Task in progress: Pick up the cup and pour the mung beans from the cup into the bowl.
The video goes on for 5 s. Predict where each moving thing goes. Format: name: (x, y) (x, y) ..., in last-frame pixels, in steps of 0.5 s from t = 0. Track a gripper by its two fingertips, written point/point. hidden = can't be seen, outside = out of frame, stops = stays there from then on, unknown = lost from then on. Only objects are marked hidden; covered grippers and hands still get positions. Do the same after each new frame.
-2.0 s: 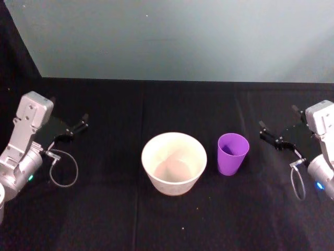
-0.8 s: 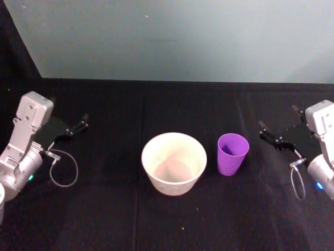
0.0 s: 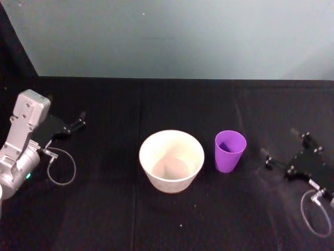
purple plastic cup: (231, 153) (231, 153) (231, 153) (231, 153) (230, 152) (229, 152) (229, 151) (230, 150) (231, 150) (237, 137) (246, 117)
robot's right gripper: (262, 153)/(290, 134) (240, 170)/(264, 150) (225, 163)/(248, 143) (215, 153)/(238, 134) (213, 150)/(236, 132) (213, 151)/(235, 132) (214, 151)/(237, 132) (212, 154)/(235, 135) (212, 155)/(234, 136) (214, 152)/(231, 138) (222, 139)/(239, 125)

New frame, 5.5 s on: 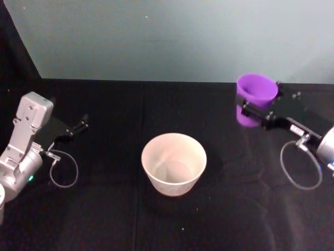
purple plastic cup: (255, 98) (262, 78) (259, 77) (259, 78) (259, 79) (259, 80) (259, 80) (259, 80) (259, 80) (260, 80) (262, 79)
robot's right gripper: (237, 95)/(257, 80) (242, 75)/(265, 60) (242, 77)/(264, 62) stops

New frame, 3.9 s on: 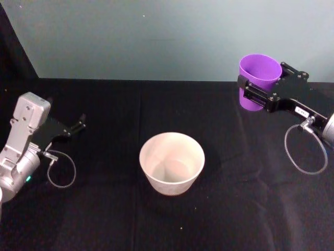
purple plastic cup: (259, 81) (260, 80) (261, 79) (262, 79) (262, 80) (261, 81) (260, 81) (259, 81) (258, 81) (230, 79) (216, 93)
robot's right gripper: (241, 78)/(263, 63) (241, 78)/(263, 63) (241, 78)/(264, 63) (241, 78)/(263, 63) (241, 78)/(263, 63) (241, 78)/(263, 63) (241, 78)/(263, 63) (241, 78)/(264, 62) (240, 78)/(261, 63) (215, 80)/(234, 63) (206, 102)/(221, 78)

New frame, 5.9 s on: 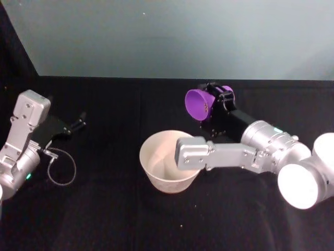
purple plastic cup: (208, 103) (205, 112) (202, 119) (202, 118) (204, 113) (205, 108) (213, 107) (223, 107) (231, 109) (230, 120) (229, 132)
green mung beans: (208, 107) (200, 119) (192, 131) (185, 142) (179, 154) (174, 166) (173, 168) stops
robot's right gripper: (196, 114)/(200, 89) (192, 124)/(191, 102) (193, 131)/(189, 110) (194, 131)/(188, 111) (196, 127)/(188, 109) (196, 120)/(185, 107) (197, 118)/(185, 106) (209, 115)/(214, 91) (218, 116)/(235, 94) (219, 125)/(236, 109) (220, 136)/(236, 124)

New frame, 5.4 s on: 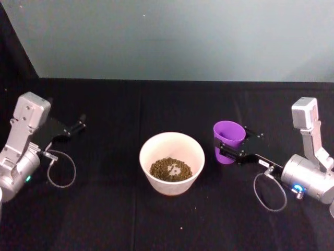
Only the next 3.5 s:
robot's right gripper: (216, 139)/(231, 127) (216, 140)/(231, 127) (214, 143)/(234, 125) (230, 112)/(256, 95) (268, 99)/(305, 91) (267, 105)/(304, 96) stops

